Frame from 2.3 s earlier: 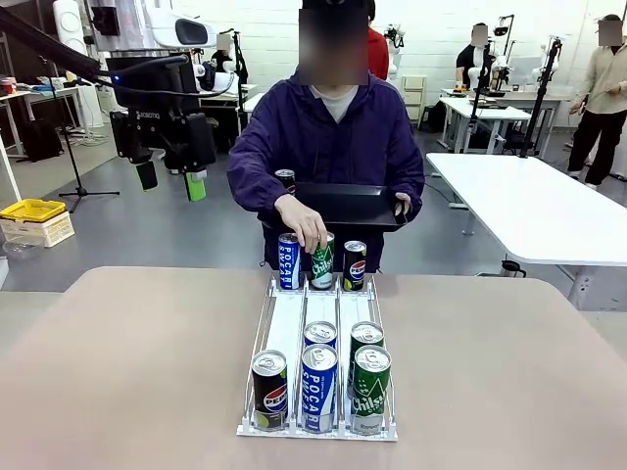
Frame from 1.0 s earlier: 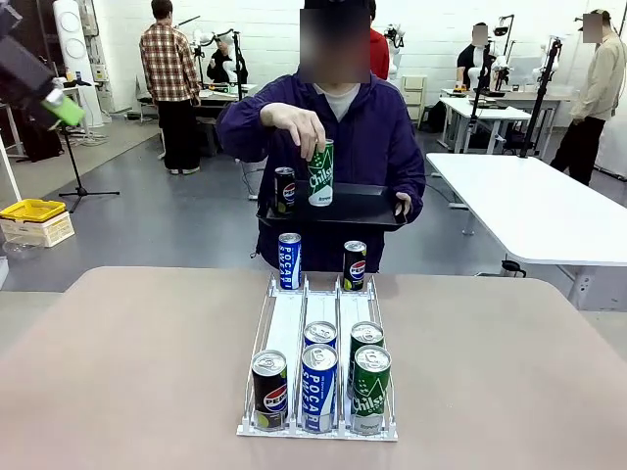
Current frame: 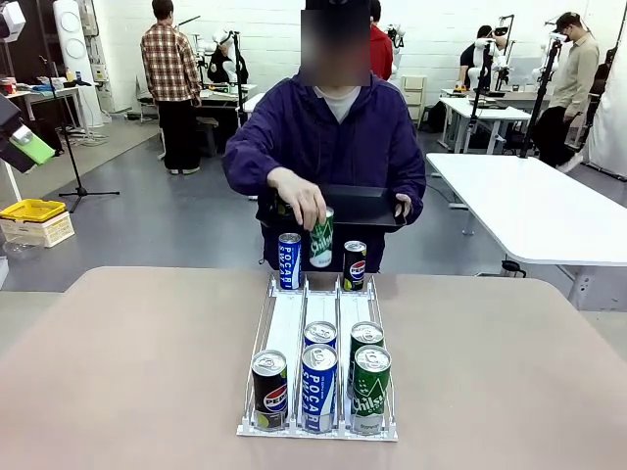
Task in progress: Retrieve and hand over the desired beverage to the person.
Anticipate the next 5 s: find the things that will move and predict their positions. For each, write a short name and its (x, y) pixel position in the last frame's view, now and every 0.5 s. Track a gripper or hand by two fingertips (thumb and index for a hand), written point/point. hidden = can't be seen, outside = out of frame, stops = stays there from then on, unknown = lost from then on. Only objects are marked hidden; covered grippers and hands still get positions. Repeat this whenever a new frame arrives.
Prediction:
green Chilsung cider can: (321, 238) (321, 258) stops
black serving tray: (332, 209) (332, 208) (330, 208) (327, 209) (323, 209) (319, 209) (322, 206) (328, 201) (331, 199) stops
black Pepsi can: (284, 194) (284, 195) (283, 195) (280, 195) (275, 195) (271, 196) (274, 192) (280, 186) stops
hand on the left: (316, 213)/(323, 223) (316, 235)/(322, 246) (253, 209)/(256, 226) (226, 195)/(228, 213) (232, 199)/(236, 212) (238, 202)/(245, 212) (244, 200)/(252, 208) (249, 195)/(257, 202) (251, 192)/(260, 200) stops
robot's left gripper: (47, 161)/(33, 169) (43, 135)/(31, 144) (49, 137)/(37, 146) stops
robot's right gripper: outside outside outside outside (615, 205)/(573, 200) (504, 238)/(447, 215) (493, 256)/(435, 239) (496, 254)/(438, 236) (436, 336)/(372, 332) (415, 351)/(352, 347) (413, 351)/(351, 347)

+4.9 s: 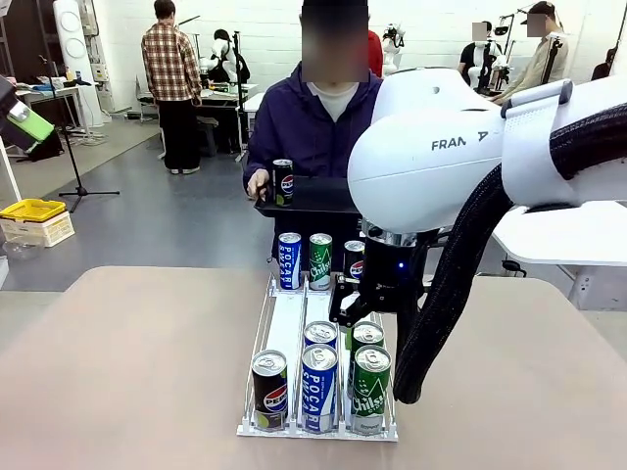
green Chilsung cider can: (370, 390) (370, 390) (370, 390) (370, 390) (370, 390) (372, 390) (374, 389) (374, 389) (388, 369) (395, 265) (387, 213)
green Chilsung cider can: (365, 363) (365, 363) (365, 363) (365, 363) (365, 363) (365, 363) (365, 363) (365, 363) (364, 384) (367, 390) (368, 390)
hand on the left: (254, 191)/(263, 199) (253, 192)/(262, 199) (252, 192)/(261, 200) (251, 193)/(260, 201) (249, 194)/(259, 201) (249, 194)/(259, 202) (250, 193)/(259, 201) (251, 192)/(259, 200) (252, 190)/(260, 198) (250, 184)/(260, 192) (241, 185)/(250, 193)
robot's right gripper: (413, 351)/(351, 347) (415, 356)/(353, 356) (412, 369)/(351, 370) (409, 369)/(350, 371) (406, 370)/(348, 372) (398, 374)/(361, 376) (392, 374)/(367, 377) (396, 373)/(364, 377) (411, 358)/(371, 360) (437, 259)/(386, 260) (418, 186)/(376, 183)

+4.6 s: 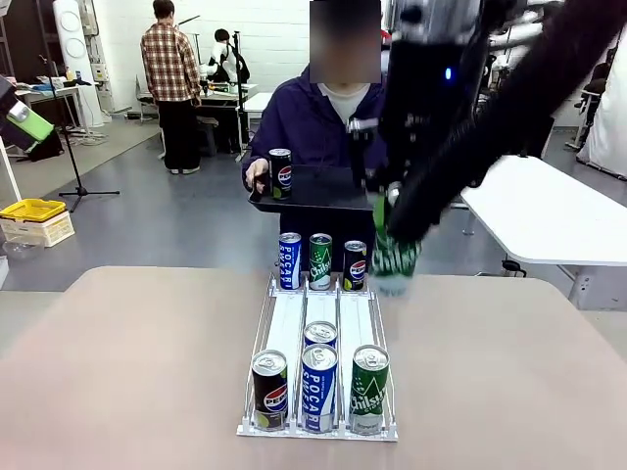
green Chilsung cider can: (396, 240) (384, 206) (376, 196) (374, 195) (374, 195) (374, 195) (372, 193) (359, 194) (347, 205) (340, 217) (337, 226)
black serving tray: (327, 190) (328, 196) (320, 228) (315, 249) (314, 252) (314, 252) (315, 252) (315, 253) (317, 254) stops
black Pepsi can: (280, 174) (272, 176) (256, 206) (246, 229) (244, 233) (243, 233) (245, 233) stops
hand on the left: (250, 182)/(260, 190) (238, 185)/(248, 194) (217, 211)/(230, 225) (205, 231)/(219, 248) (202, 235)/(217, 252) stops
hand on the right: outside (423, 195)/(410, 206) (428, 221)/(413, 234) (427, 238)/(412, 254) (426, 241)/(411, 257) (426, 241)/(411, 257) (429, 242)/(414, 258) (431, 244)/(415, 261) (433, 246)/(418, 262) stops
robot's right gripper: (433, 233)/(383, 233) (413, 184)/(373, 180) (402, 176)/(364, 170) (401, 178)/(363, 172) (401, 178)/(363, 172) (401, 178)/(363, 172) (401, 178)/(363, 173) (382, 174)/(347, 171) (367, 191)/(336, 191) (356, 199)/(327, 199) (356, 210)/(326, 210)

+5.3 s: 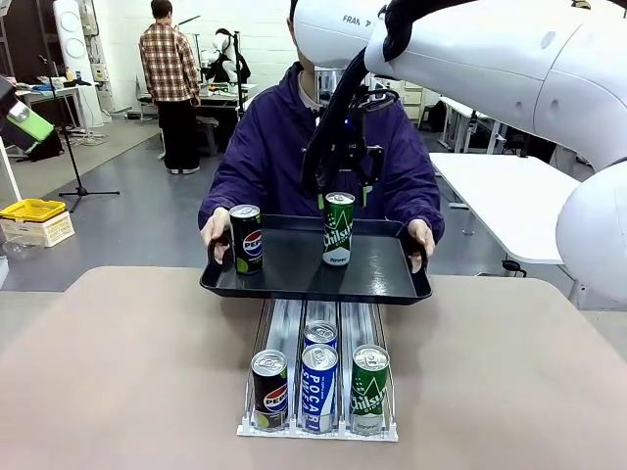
green Chilsung cider can: (338, 229) (339, 219) (341, 210) (379, 176) (426, 162) hidden hidden (524, 184) (533, 189) (540, 194) (541, 195)
black serving tray: (315, 259) (318, 249) (321, 239) (364, 205) (412, 188) (468, 180) (495, 191) (522, 201) (542, 210) (549, 214) (550, 214)
black Pepsi can: (247, 239) (250, 229) (253, 219) (306, 188) (378, 176) hidden hidden (562, 202) (571, 208) (577, 214) (577, 215)
hand on the left: (207, 239)/(220, 257) (209, 231)/(223, 247) (212, 223)/(226, 238) (269, 190)/(273, 209) (342, 180)/(350, 203) (430, 178)/(432, 193) (483, 195)/(486, 206) (535, 211)/(541, 220) (566, 223)/(572, 232) (573, 228)/(579, 238) (574, 229)/(579, 238)
hand on the right: (430, 251)/(415, 267) (430, 240)/(415, 257) (429, 230)/(415, 246) (431, 183)/(444, 207) (468, 171)/(476, 183) outside outside (492, 177)/(497, 185) (504, 183)/(502, 188) (514, 188)/(506, 192) (515, 190)/(506, 193)
robot's right gripper: (362, 207)/(325, 208) (366, 202)/(319, 203) (387, 141)/(332, 140) (447, 172)/(384, 167) (502, 206)/(442, 200) (500, 206)/(441, 201) (501, 205)/(441, 201) (501, 205)/(442, 200) (502, 205)/(444, 200) (610, 213)/(561, 208) outside

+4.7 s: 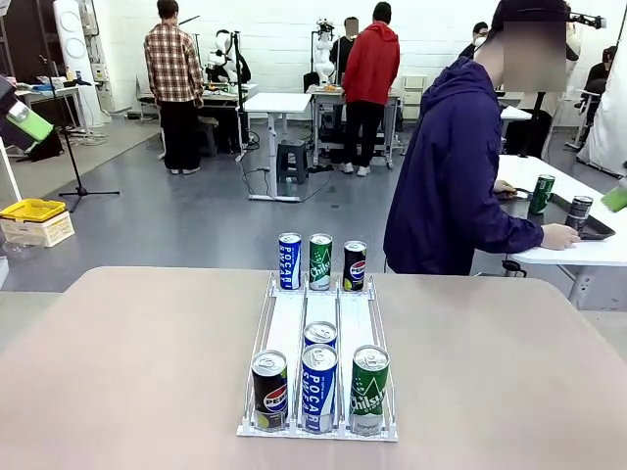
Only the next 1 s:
robot's right gripper: outside/(608, 208) outside outside

